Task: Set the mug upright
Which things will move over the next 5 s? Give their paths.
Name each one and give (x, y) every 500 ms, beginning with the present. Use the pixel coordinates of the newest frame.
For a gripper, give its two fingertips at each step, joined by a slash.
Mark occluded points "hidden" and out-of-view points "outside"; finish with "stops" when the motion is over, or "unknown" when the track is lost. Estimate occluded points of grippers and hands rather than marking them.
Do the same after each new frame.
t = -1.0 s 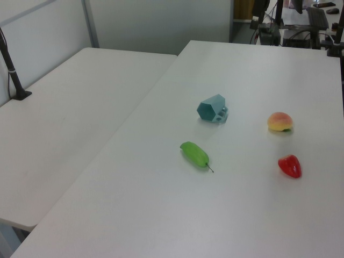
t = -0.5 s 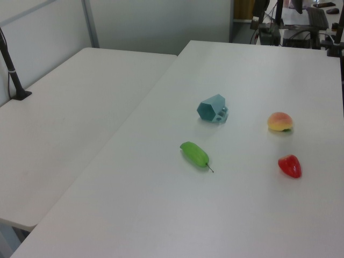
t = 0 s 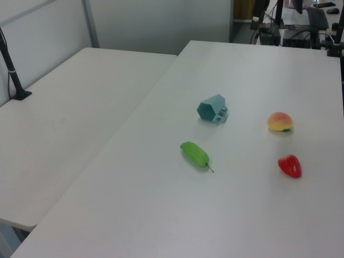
teal hexagonal mug: (213, 109) (213, 109) (213, 109) (213, 109) (213, 109) (213, 109) (213, 108) (215, 106) (215, 104) (216, 94) (233, 81)
gripper: (257, 24)/(252, 29) (256, 28)/(251, 35) (249, 47)/(243, 58) (233, 66)/(224, 81) (223, 83)/(211, 101) (219, 93)/(206, 111) (219, 94)/(208, 112) (223, 94)/(215, 110) (221, 94)/(218, 99) (218, 91)/(217, 92) (233, 81)/(232, 82)

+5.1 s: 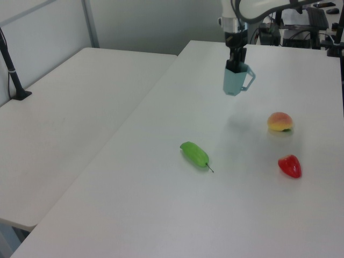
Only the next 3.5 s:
teal hexagonal mug: (236, 78) (248, 75) (253, 88) (249, 104) (247, 103) (243, 102) stops
gripper: (237, 79)/(236, 80) (247, 72)/(246, 73) (255, 88)/(254, 89) (249, 102)/(249, 103) (247, 97)/(245, 102) (241, 67)/(236, 76) (252, 34)/(241, 41) (275, 18)/(265, 23)

